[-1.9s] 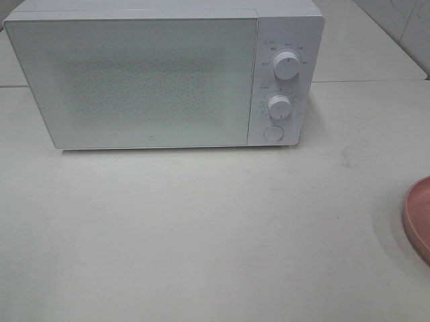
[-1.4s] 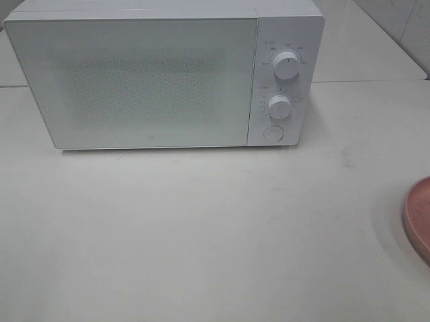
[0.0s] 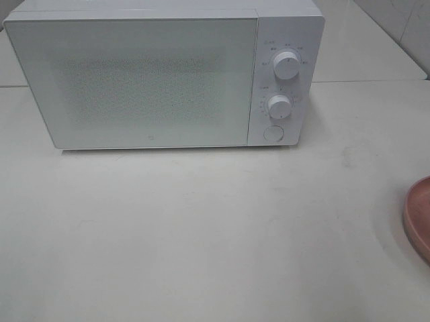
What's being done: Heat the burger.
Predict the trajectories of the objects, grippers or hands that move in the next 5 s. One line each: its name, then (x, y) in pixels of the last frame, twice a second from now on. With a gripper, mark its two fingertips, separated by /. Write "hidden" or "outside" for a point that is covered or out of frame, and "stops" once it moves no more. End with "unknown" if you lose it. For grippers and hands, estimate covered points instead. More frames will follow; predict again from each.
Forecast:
black robot gripper: outside outside (386, 69)/(392, 70) (331, 106)/(337, 107) (298, 133)/(304, 134) (283, 120)/(289, 120) (280, 122)/(286, 123) (294, 117)/(298, 121) (303, 127)/(303, 133) (295, 136)/(295, 142) (281, 138)/(281, 144)

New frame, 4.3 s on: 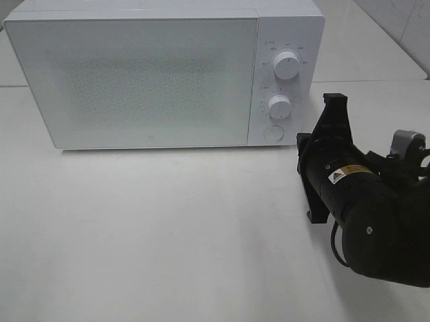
white microwave door: (140, 83) (140, 83) (140, 83) (140, 83) (140, 83) (140, 83) (133, 104) (103, 132) (88, 142) stops
black robot gripper: (300, 135)/(300, 142) (287, 138)/(287, 143) (273, 140)/(273, 145) (274, 132)/(274, 138) (273, 130)/(273, 136) (273, 130)/(273, 135) (272, 131)/(272, 136) (271, 131)/(271, 136) (271, 129)/(271, 134) (273, 137)/(274, 142) (252, 156)/(256, 160)

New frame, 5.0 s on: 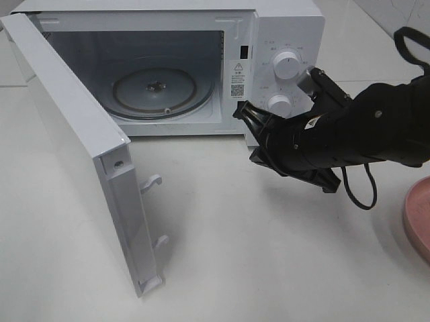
pink plate: (422, 218) (422, 218) (422, 218) (422, 218) (422, 218) (422, 218) (422, 218) (422, 218) (422, 218) (424, 222) (427, 231)
black robot gripper: (252, 156)/(256, 160) (262, 190)/(267, 192) (300, 205)/(306, 206) (337, 201)/(367, 200) (374, 197)/(429, 195) (374, 209)/(429, 205) (374, 221)/(429, 216) (374, 233)/(429, 227) (380, 235)/(427, 228) (401, 236)/(421, 232) (417, 236)/(426, 232)

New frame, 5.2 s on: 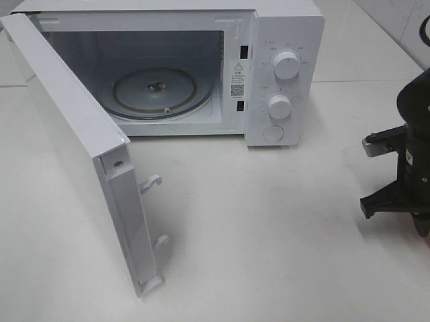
pink plate: (429, 235) hidden hidden hidden (418, 184) (393, 193) (358, 199) (317, 197) (309, 185) (288, 175) (266, 172)
burger: hidden hidden hidden hidden (429, 146) (410, 161) (363, 158) (307, 152) (295, 141) (271, 133) (246, 132)
black robot gripper: (423, 235)/(429, 231) outside outside outside (427, 208)/(429, 219) (427, 184)/(429, 200) (390, 181)/(391, 199) (345, 176)/(349, 195) (336, 162)/(340, 181) (315, 149)/(320, 168) (295, 144)/(302, 161)

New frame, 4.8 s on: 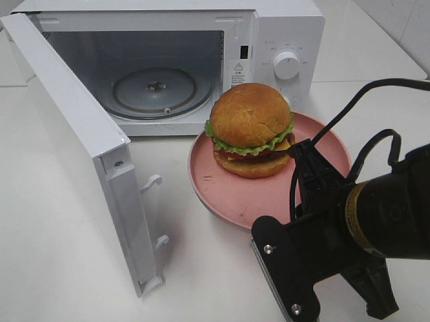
pink plate: (269, 170) (262, 173) (247, 165) (228, 162) (201, 148) (179, 132) (160, 119) (143, 109) (131, 101) (128, 87) (130, 79)
burger: (250, 130) (241, 136) (227, 130) (205, 128) (183, 111) (164, 97) (145, 87) (129, 81) (118, 73) (116, 62) (121, 54)
black robot gripper: (298, 146)/(304, 163) (291, 142)/(299, 159) (283, 128)/(290, 144) (269, 118)/(277, 134) (247, 95)/(254, 111) (220, 79)/(226, 94) (194, 69)/(199, 83) (170, 63)/(176, 76) (154, 59)/(159, 71) (147, 52)/(152, 64) (146, 49)/(152, 61)

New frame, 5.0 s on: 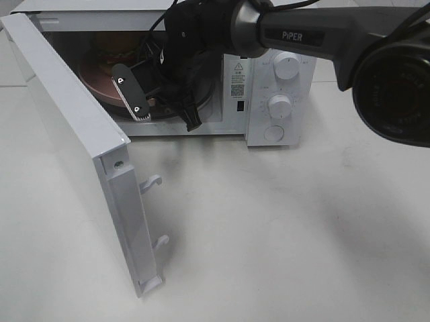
pink plate: (130, 79) (146, 84) stops
burger: (121, 54) (136, 59) stops
black robot gripper: (146, 49)/(152, 61) (163, 54)/(168, 66) (163, 51)/(175, 87) (173, 55)/(184, 126) (195, 50)/(203, 124) (217, 45)/(221, 121) (245, 40)/(241, 131) (299, 44)/(279, 140) (380, 102)/(341, 153) outside outside

